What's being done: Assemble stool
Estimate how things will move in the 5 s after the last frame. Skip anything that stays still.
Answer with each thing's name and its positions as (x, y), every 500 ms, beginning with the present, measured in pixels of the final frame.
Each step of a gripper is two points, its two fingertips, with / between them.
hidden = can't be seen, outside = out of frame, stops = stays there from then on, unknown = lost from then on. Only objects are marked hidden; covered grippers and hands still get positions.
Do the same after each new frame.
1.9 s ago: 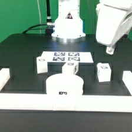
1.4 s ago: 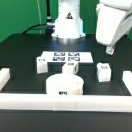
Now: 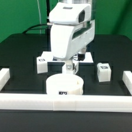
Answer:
round white stool seat: (65, 86) (65, 86) (65, 86) (65, 86) (66, 85) (70, 85) (86, 87) (103, 90) (109, 90) stops
gripper: (70, 70)/(79, 61) (63, 77)/(73, 68) (65, 83)/(74, 73) (65, 84)/(75, 74) (67, 81)/(72, 76) (67, 81)/(72, 76) (84, 83)/(88, 78) (102, 86)/(105, 81) (110, 86)/(112, 81) (109, 88)/(113, 79) (107, 79)/(113, 69)

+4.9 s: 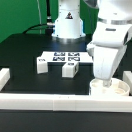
gripper: (108, 84)/(113, 73) (104, 66)/(112, 58) (99, 66)/(113, 60) (95, 66)/(116, 63) (95, 65)/(119, 64) (94, 65)/(117, 64) (93, 64)/(115, 64) (91, 65)/(113, 64) (91, 69)/(113, 68) (91, 75)/(112, 74) (92, 77)/(113, 75)

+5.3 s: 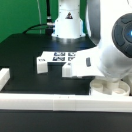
white stool leg: hidden hidden hidden (106, 59) (107, 59) (110, 59) (114, 57) (118, 59) (124, 66) (122, 70) (123, 74)
gripper: (97, 76)/(109, 76) (98, 76)/(108, 76) (99, 70)/(109, 70) (99, 61)/(111, 60) (102, 61)/(115, 60) (104, 61)/(117, 60) (107, 53)/(121, 52) (112, 52)/(127, 50) (119, 59)/outside (115, 63)/(129, 61) (118, 67)/outside

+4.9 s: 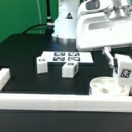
round white stool seat: (110, 89) (109, 89) (108, 90) (106, 89) stops
white stool leg: (123, 73) (123, 76) (122, 76) (119, 76) (117, 77) stops
gripper: (117, 66)/(131, 65) (118, 69)/(131, 68) (116, 69)/(130, 68) (114, 69)/(128, 67) (108, 70)/outside (109, 67)/outside (105, 54)/outside (105, 52)/outside (106, 51)/outside (109, 53)/outside (112, 53)/(130, 48)

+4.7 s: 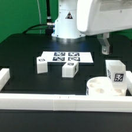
round white stool seat: (106, 89) (106, 89) (106, 89) (106, 89) (106, 89) (107, 90) (108, 90) (109, 90) (109, 90) (111, 90) (112, 90)
white stool leg: (117, 77) (117, 77) (117, 77) (117, 77) (117, 77) (117, 77) (116, 77) (116, 77) (117, 77) (119, 77) (122, 77)
gripper: (110, 52)/outside (113, 55)/(126, 49) (116, 60)/(116, 52) (121, 66)/(111, 58) (123, 75)/(113, 65) (121, 75)/(114, 67) (119, 74)/(115, 69) (117, 74)/(117, 69) (114, 74)/(122, 70) (114, 73)/(125, 70) (115, 73)/(129, 71)

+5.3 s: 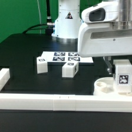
white stool leg: (123, 77) (125, 77) (125, 77) (126, 78) (127, 78) stops
gripper: (115, 73)/(130, 72) (117, 72)/outside (118, 71)/(131, 74) (121, 71)/(131, 75) (119, 69)/outside (120, 61)/outside (118, 61)/outside (118, 62)/outside (118, 64)/outside (127, 65)/outside (130, 66)/outside

